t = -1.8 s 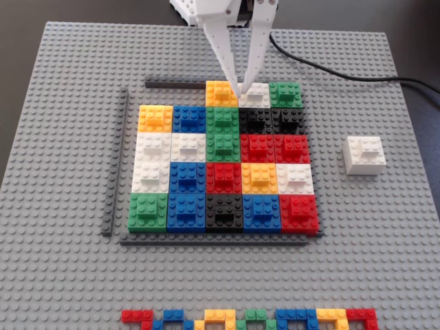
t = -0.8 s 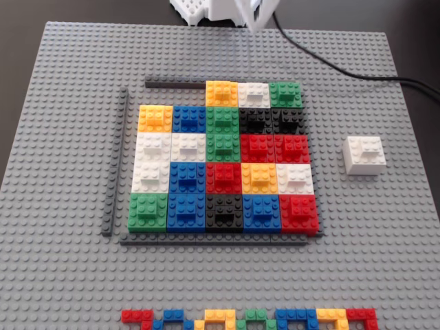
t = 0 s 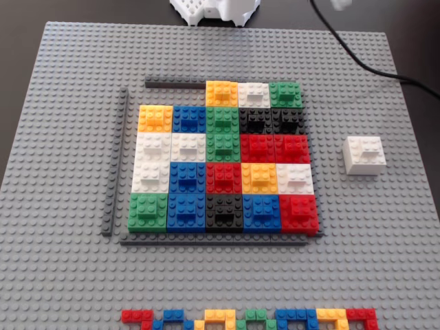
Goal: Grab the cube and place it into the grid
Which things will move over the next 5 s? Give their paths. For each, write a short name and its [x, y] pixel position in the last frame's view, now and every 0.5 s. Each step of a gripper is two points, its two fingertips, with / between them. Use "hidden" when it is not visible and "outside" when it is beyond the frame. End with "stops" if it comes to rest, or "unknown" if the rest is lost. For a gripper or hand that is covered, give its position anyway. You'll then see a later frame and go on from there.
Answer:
white lego cube: [364, 155] [364, 155] [364, 155] [364, 155] [364, 155] [364, 155] [364, 155] [366, 155] [366, 156] [366, 152] [366, 146]
white robot gripper: [338, 10]/[343, 7] [385, 68]/[391, 64] [373, 107]/[421, 112] [361, 136]/[431, 145] [353, 146]/[418, 154] [353, 150]/[417, 156] [356, 147]/[420, 154] [359, 148]/[421, 152] [360, 150]/[400, 151] [360, 147]/[384, 146] [360, 140]/[382, 138]

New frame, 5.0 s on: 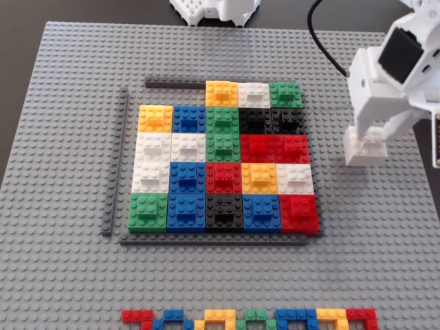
white lego cube: [366, 146] [347, 91] [275, 54] [188, 57] [177, 78] [185, 89] [187, 92] [189, 96] stops
white robot gripper: [360, 140]/[382, 138] [340, 81]/[366, 78] [263, 40]/[293, 39] [175, 43]/[204, 45] [164, 67]/[190, 69] [173, 80]/[199, 82] [175, 85]/[201, 87] [177, 90]/[203, 91] [176, 90]/[205, 91] [176, 90]/[208, 91] [175, 89]/[210, 91]

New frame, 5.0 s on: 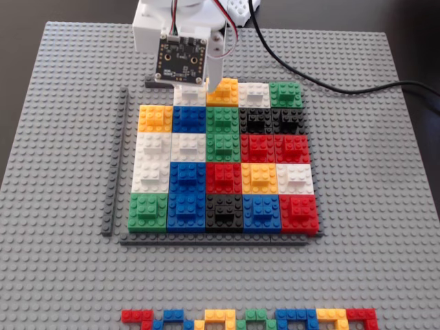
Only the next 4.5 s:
white robot gripper: [175, 89]/[210, 91] [187, 66]/[210, 65] [197, 47]/[209, 45] outside [228, 45]/[234, 41] [222, 60]/[228, 56] [217, 74]/[223, 71] [212, 89]/[218, 85] [216, 93]/[222, 89] [220, 96]/[226, 93]

